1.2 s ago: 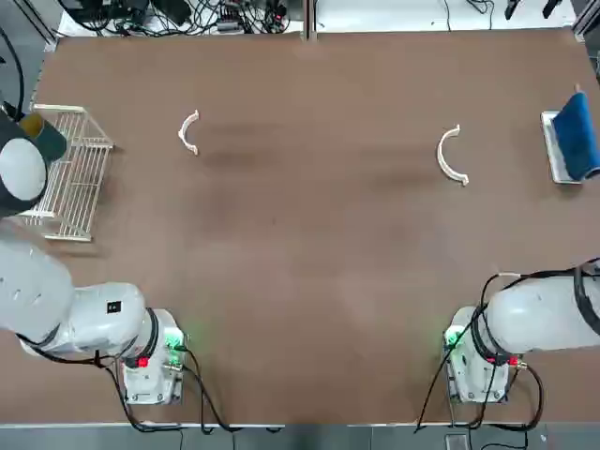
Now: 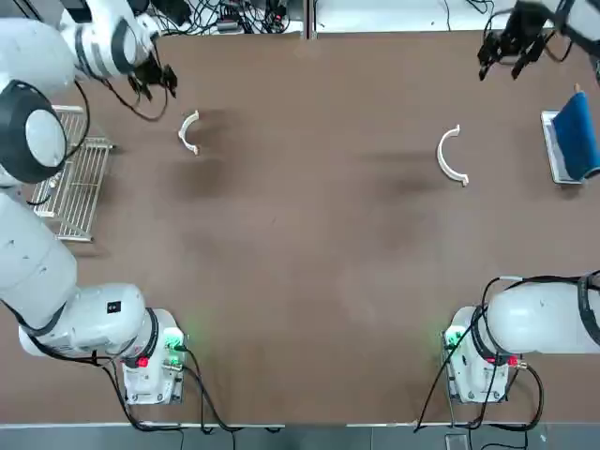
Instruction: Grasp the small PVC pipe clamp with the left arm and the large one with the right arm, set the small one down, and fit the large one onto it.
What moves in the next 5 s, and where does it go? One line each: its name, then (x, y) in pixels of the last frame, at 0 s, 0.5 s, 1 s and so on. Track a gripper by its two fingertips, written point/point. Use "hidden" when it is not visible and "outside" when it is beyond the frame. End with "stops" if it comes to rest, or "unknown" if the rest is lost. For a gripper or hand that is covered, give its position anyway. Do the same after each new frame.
small white pipe clamp: (188, 133) (188, 133) (188, 133) (196, 121) (242, 110) (298, 127) (323, 151) (327, 160) stops
large white pipe clamp: (452, 156) (452, 156) (452, 156) (452, 156) (452, 156) (453, 156) (454, 151) (445, 128) (428, 96) (359, 112) (322, 145)
left gripper: (150, 100)/(174, 97) (162, 116)/(179, 112) (173, 131)/(184, 127) (186, 123)/(194, 120) (231, 114)/(239, 111) (286, 131)/(294, 128) (313, 155)/(322, 152) (308, 144)/(324, 141) (292, 112)/(320, 108) (217, 46)/(248, 41) outside
right gripper: (481, 80)/(515, 79) (461, 109)/(487, 109) (442, 139)/(458, 140) (435, 154)/(445, 154) (435, 155)/(444, 155) (436, 155)/(445, 155) (437, 151)/(446, 151) (428, 127)/(436, 127) (411, 92)/(419, 91) (342, 107)/(351, 106) (307, 143)/(315, 143)

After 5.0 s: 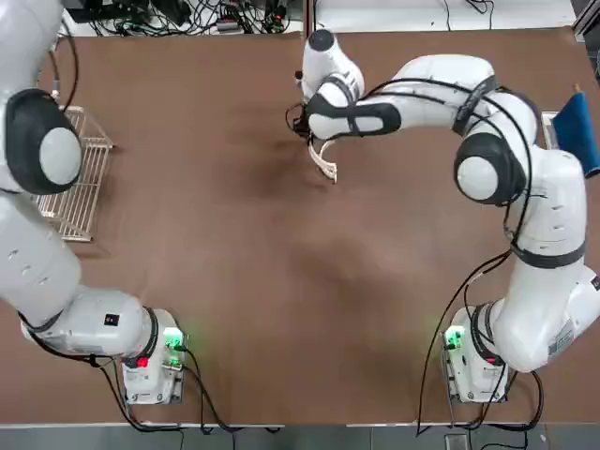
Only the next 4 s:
right gripper: (307, 143)/(315, 143) (306, 146)/(315, 146) (306, 150)/(314, 150) (305, 151)/(315, 152) (306, 142)/(322, 143) (334, 82)/(360, 92) (411, 43)/(442, 53) (487, 19)/(522, 26) (522, 15)/(560, 22)

